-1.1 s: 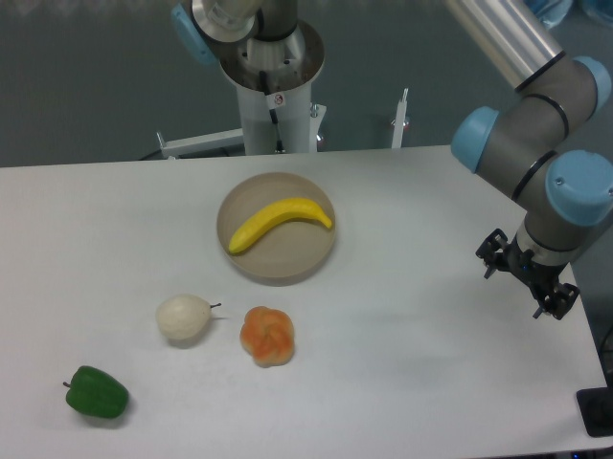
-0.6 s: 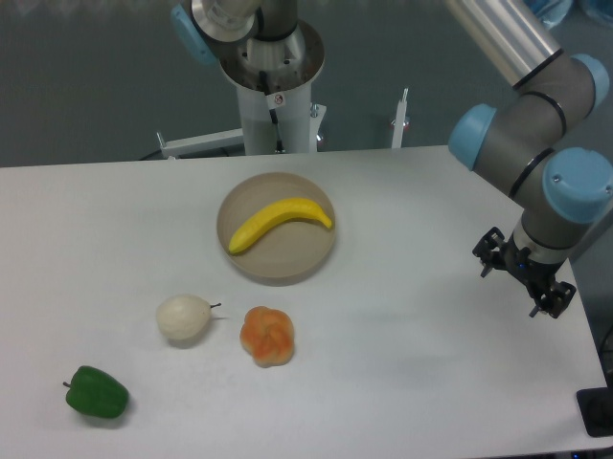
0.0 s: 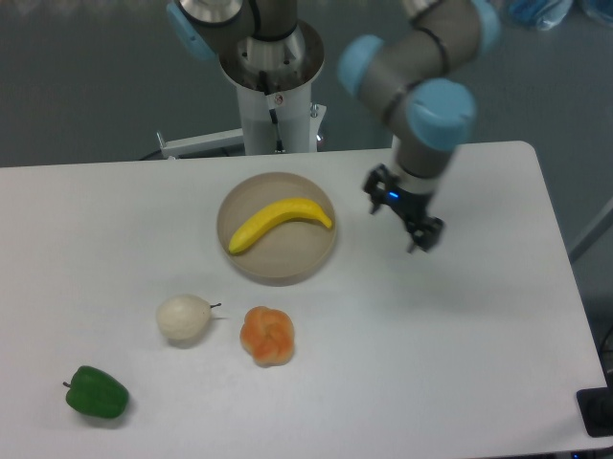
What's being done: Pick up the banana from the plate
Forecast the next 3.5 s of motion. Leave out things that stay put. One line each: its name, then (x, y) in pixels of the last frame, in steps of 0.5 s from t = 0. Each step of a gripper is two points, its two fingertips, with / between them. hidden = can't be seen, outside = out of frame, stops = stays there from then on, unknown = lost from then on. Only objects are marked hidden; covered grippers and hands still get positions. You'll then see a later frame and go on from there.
yellow banana: (279, 221) (279, 221) (279, 221) (281, 222) (284, 223) (305, 214) (379, 212) (469, 241)
gripper: (429, 254)/(392, 218) (312, 231)/(278, 199) (289, 243)/(252, 216) (279, 248)/(244, 220) (259, 238)/(258, 237) (277, 229)/(277, 229) (353, 225)/(353, 225) (446, 259)/(446, 259)

